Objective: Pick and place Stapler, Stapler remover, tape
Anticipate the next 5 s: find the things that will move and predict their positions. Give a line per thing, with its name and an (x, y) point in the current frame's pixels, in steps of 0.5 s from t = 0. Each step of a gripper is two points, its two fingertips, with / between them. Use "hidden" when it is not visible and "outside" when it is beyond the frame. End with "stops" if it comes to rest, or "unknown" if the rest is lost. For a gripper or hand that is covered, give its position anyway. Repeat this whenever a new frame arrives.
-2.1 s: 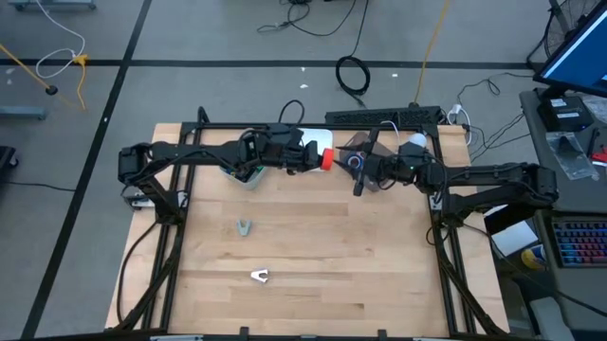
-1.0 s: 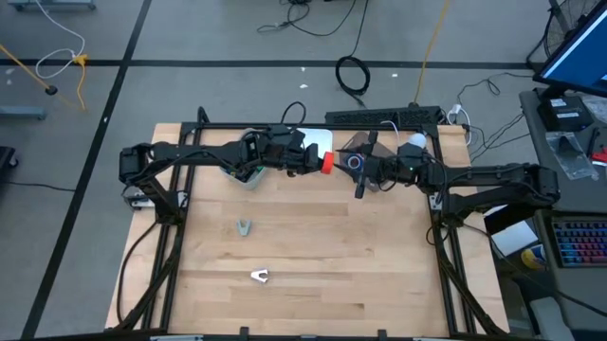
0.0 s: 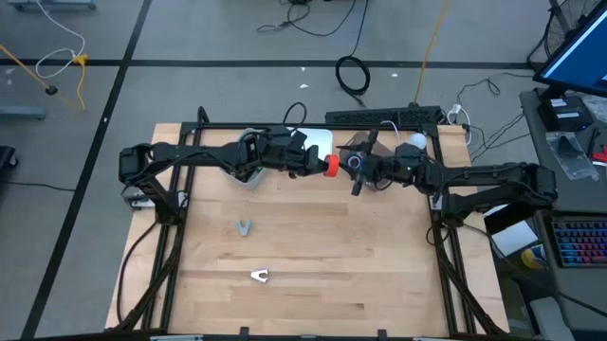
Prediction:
red tape roll: (331, 166) (331, 166) (332, 166) (332, 165) (334, 162) (350, 149) (363, 154) (367, 164) (370, 168) stops
robot's left gripper: (330, 169)/(331, 168) (330, 168)/(332, 167) (330, 169)/(332, 168) (329, 166)/(334, 165) (325, 162)/(331, 161) (312, 165)/(320, 166) (306, 164)/(316, 166) (307, 165)/(317, 169) (307, 162)/(316, 168) (303, 159)/(308, 170) (276, 166)/(278, 177)
robot's right gripper: (332, 159)/(336, 146) (331, 162)/(334, 151) (332, 158)/(332, 156) (332, 157)/(333, 155) (334, 155)/(335, 153) (352, 143)/(353, 141) (367, 149)/(368, 147) (371, 160)/(371, 158) (373, 162)/(374, 160) stops

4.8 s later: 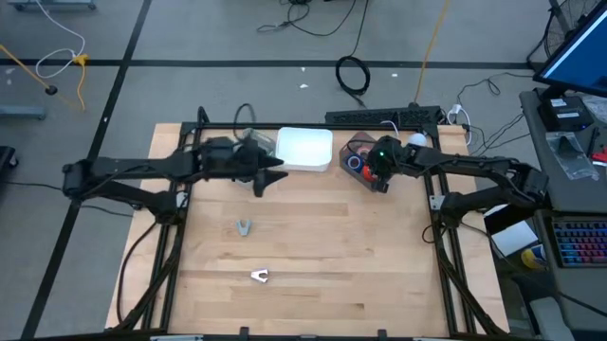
robot's left gripper: (284, 162)/(288, 173) (271, 168)/(273, 179) (271, 172)/(273, 184) (272, 188)/(271, 201) (270, 202)/(269, 216) (250, 226)/(260, 231) (256, 225)/(266, 228) (249, 228)/(261, 229) (242, 221)/(256, 223) (242, 227)/(256, 229) (242, 228)/(256, 229)
robot's right gripper: (372, 167)/(373, 165) (372, 167)/(373, 164) (367, 159)/(370, 153) (375, 148)/(377, 145) (394, 153)/(394, 153) (408, 153)/(408, 153) (408, 153)/(408, 153) (408, 153)/(408, 153) (408, 153)/(408, 153) (408, 153)/(408, 153) (400, 160)/(400, 160)

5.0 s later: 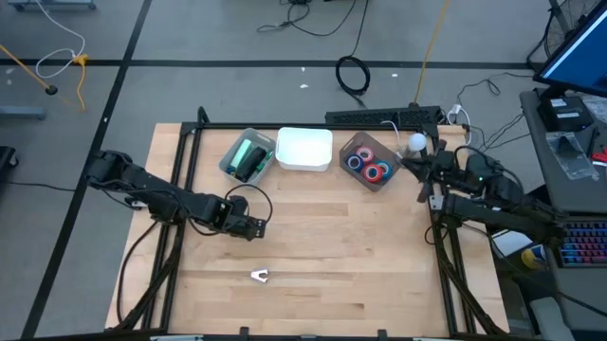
grey-blue staple remover: hidden hidden hidden (244, 228) (244, 228) (244, 228) hidden hidden (278, 204) (292, 173) (289, 144)
robot's left gripper: (242, 228)/(256, 229) (242, 227)/(256, 229) (243, 220)/(256, 222) (245, 225)/(259, 226) (245, 223)/(259, 225) (248, 222)/(255, 223) (252, 221)/(253, 221) (254, 220)/(254, 220) (271, 208)/(271, 208) (293, 174)/(293, 174) (287, 144)/(287, 144)
robot's right gripper: (400, 160)/(400, 160) (395, 170)/(395, 170) stops

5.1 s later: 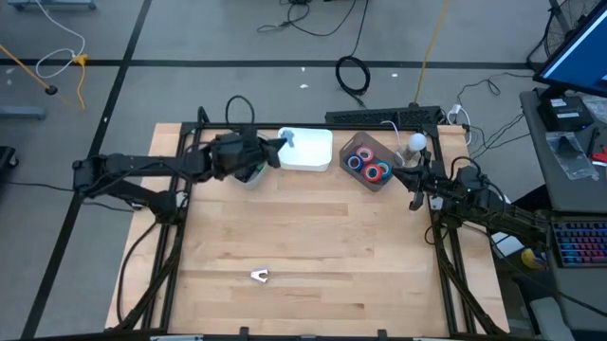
grey-blue staple remover: (287, 138) (284, 117) hidden hidden hidden hidden hidden hidden hidden hidden hidden
robot's left gripper: (286, 140)/(286, 140) (284, 117)/(284, 117) (300, 127)/(300, 127) (301, 141)/(301, 141) (301, 146)/(301, 146) (301, 148)/(301, 148) (295, 149)/(295, 149) (293, 150)/(293, 150) (294, 150)/(294, 151) (291, 144)/(293, 150) (292, 123)/(296, 132)

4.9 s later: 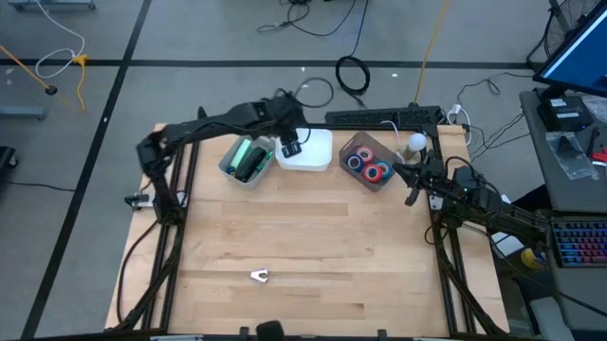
robot's left gripper: (291, 125)/(294, 134) (293, 151)/(297, 160) (283, 221)/(281, 233) (265, 245)/(265, 256) (262, 256)/(261, 266) (261, 261)/(261, 271) (261, 266)/(262, 275) (260, 269)/(261, 278) (259, 264)/(260, 273) stops

